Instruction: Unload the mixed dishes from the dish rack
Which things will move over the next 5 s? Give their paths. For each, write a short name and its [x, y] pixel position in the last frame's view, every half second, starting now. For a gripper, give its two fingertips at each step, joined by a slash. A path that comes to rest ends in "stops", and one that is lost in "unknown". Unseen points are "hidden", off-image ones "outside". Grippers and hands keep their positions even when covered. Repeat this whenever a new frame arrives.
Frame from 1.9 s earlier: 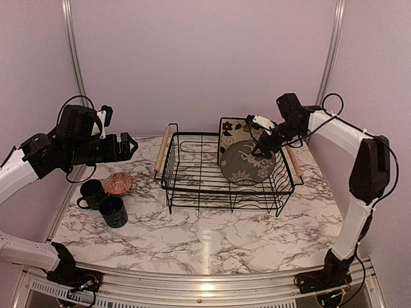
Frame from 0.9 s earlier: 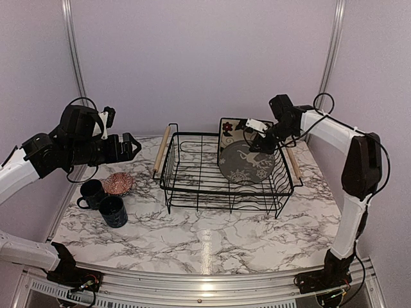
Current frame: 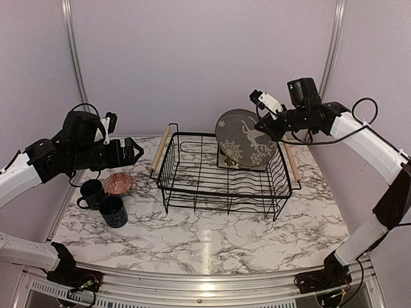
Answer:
grey round reindeer plate: [246, 138] [287, 121] [324, 132] [317, 161] [310, 166] [305, 172] [303, 174] stops
robot's left gripper: [119, 157]/[143, 152] [117, 162]/[140, 157] [117, 164]/[139, 159] [118, 166]/[140, 159] [119, 168]/[140, 161] [119, 168]/[141, 162] [120, 169]/[141, 161] [120, 169]/[142, 162] [122, 168]/[143, 161] [125, 169]/[145, 162] [126, 164]/[147, 156]
robot's right gripper: [256, 127]/[257, 126] [299, 117]/[301, 118] [336, 138]/[336, 140] [328, 167]/[329, 168] [319, 172]/[319, 173] [314, 177]/[314, 179] [312, 175]/[313, 186] [318, 172]/[323, 190] [321, 139]/[334, 151] [291, 119]/[303, 118] [274, 127]/[281, 122]

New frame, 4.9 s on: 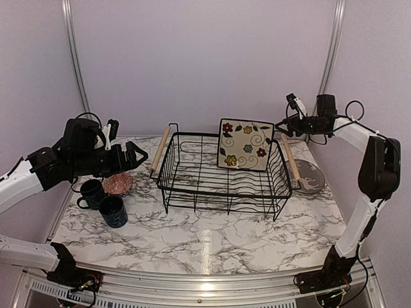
square floral plate: [245, 145] [245, 145] [240, 145] [238, 145] [235, 147] [233, 145] [235, 148] [233, 142] [246, 120] [282, 121] [313, 132]
black wire dish rack: [225, 173] [225, 173] [225, 173] [224, 174] [223, 177] [220, 180] stops
robot's left gripper: [126, 164]/[147, 156] [128, 166]/[149, 158] [131, 168]/[152, 160] [131, 168]/[152, 161] [132, 168]/[153, 160] [134, 167]/[155, 158] [136, 169]/[156, 161] [136, 170]/[156, 162] [133, 172]/[153, 164] stops
robot's right gripper: [275, 127]/[283, 123] [262, 132]/[267, 128] [259, 137]/[261, 135] [256, 138]/[258, 134] [253, 137]/[253, 137] [253, 137]/[254, 137] [254, 132]/[254, 132] [255, 130]/[255, 131] [271, 117]/[271, 118] [317, 123]/[317, 125] [334, 142]/[334, 143]

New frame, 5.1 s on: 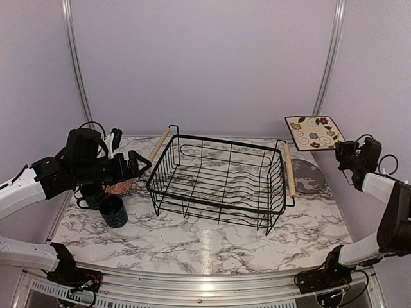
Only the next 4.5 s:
square floral plate: [315, 133] [312, 149] [307, 166] [306, 172] [306, 174] [305, 176] stops
robot's left gripper: [131, 172]/[150, 164] [130, 172]/[150, 164] [130, 171]/[149, 163] [132, 174]/[151, 165] [134, 173]/[153, 163] [135, 171]/[153, 162] [133, 170]/[152, 161] [118, 144]/[136, 136] [97, 127]/[116, 119] [57, 102]/[74, 90]
robot's right gripper: [336, 143]/[336, 144] [334, 159]/[334, 160] [326, 175]/[326, 177] [323, 178]/[323, 179] [324, 180]/[324, 182] [323, 181]/[323, 190] [328, 173]/[336, 193] [331, 155]/[346, 171] [327, 120]/[341, 129] [352, 89]/[368, 95]

